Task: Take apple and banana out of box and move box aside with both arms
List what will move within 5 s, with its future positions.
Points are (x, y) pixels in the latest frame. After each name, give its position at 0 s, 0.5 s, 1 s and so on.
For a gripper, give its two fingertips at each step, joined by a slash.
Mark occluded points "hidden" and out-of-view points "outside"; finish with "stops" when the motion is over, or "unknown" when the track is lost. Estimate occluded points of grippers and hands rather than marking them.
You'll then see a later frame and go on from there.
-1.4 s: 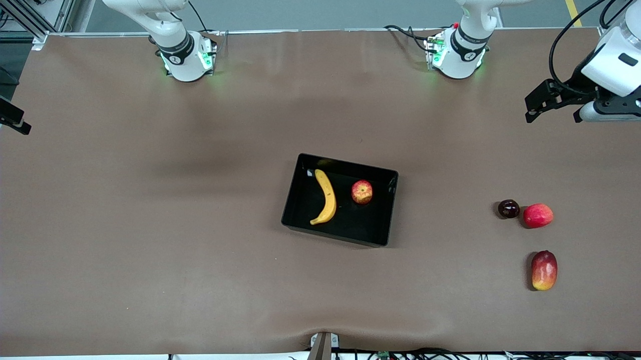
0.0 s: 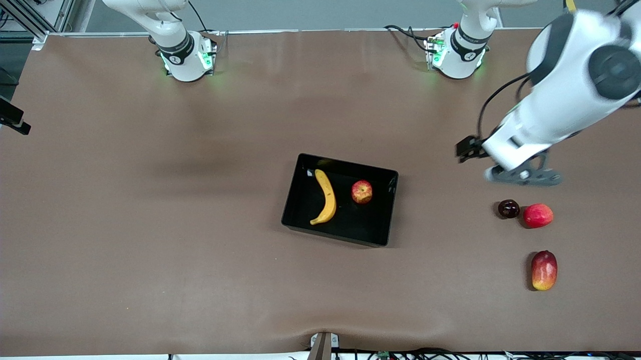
red-yellow apple: (362, 192) hidden hidden hidden hidden (366, 196) (399, 210) (433, 222) (466, 231) (492, 239) (495, 242)
robot's left gripper: (461, 160)/(498, 163) (383, 184)/(415, 183) (341, 195)/(370, 190) (344, 197)/(371, 192) (353, 194)/(374, 189) (353, 199)/(372, 194) (378, 207)/(401, 202) (442, 223)/(466, 219) (468, 230)/(490, 227) (483, 241)/(504, 238) (487, 244)/(509, 242)
robot's right gripper: outside/(28, 131) outside/(27, 131) outside/(27, 132) outside/(28, 136) outside/(28, 136) outside/(28, 136) outside/(37, 144) (28, 160)/(66, 161) (106, 181)/(134, 178) (151, 193)/(180, 190) (154, 191)/(182, 192)

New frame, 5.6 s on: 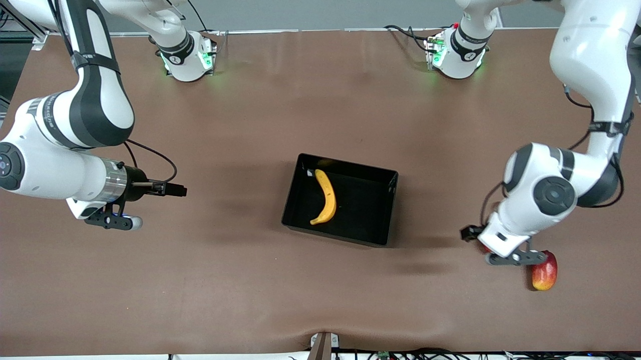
yellow banana: (325, 198) (325, 198) (325, 198) (325, 198) (325, 198) (323, 199) (321, 199) (321, 201) (342, 211) (405, 235) (456, 247)
robot's left gripper: (466, 239)/(498, 237) (376, 200)/(407, 199) (322, 177)/(350, 180) (310, 182)/(336, 186) (313, 191)/(338, 195) (314, 195)/(339, 198) (319, 198)/(331, 199) (319, 203)/(329, 204) (338, 213)/(350, 212) (404, 237)/(417, 238) (456, 249)/(468, 251)
robot's right gripper: (156, 188)/(185, 192) (160, 186)/(188, 191) (169, 182)/(197, 189) (172, 181)/(200, 188) (181, 180)/(209, 187) (198, 179)/(226, 186) (202, 177)/(229, 185) (203, 177)/(231, 185) (222, 177)/(249, 185) (265, 186)/(291, 194) (282, 193)/(295, 195)

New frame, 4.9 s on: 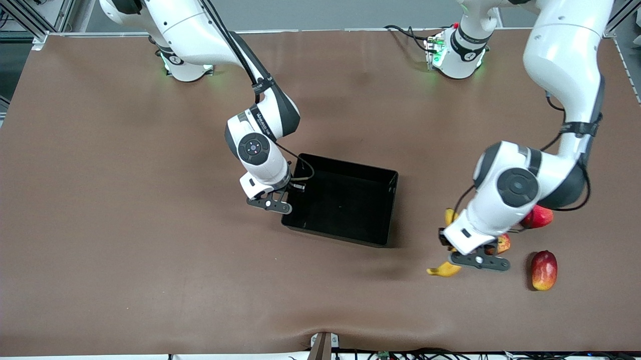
yellow banana: (452, 246) (482, 252) (510, 261) (514, 260) (508, 261) stops
black rectangular box: (340, 199) (335, 199) (303, 210) (226, 209) (159, 199) (137, 197) stops
robot's left gripper: (450, 248)/(462, 250) (479, 255)/(492, 258) (509, 264)/(521, 267) (515, 263)/(527, 268) (507, 264)/(518, 268) (505, 266)/(533, 276) (516, 270)/(550, 281) (528, 259)/(565, 266) (559, 230)/(602, 235) (580, 191)/(628, 192) (586, 128)/(632, 126)
robot's right gripper: (281, 191)/(297, 195) (285, 196)/(287, 197) (250, 200)/(251, 201) (172, 200)/(174, 201) (101, 198)/(102, 198) (87, 200)/(89, 200) (89, 198)/(92, 199) (66, 203)/(87, 204) (19, 230)/(53, 228) (11, 223)/(47, 217) (3, 175)/(43, 172)

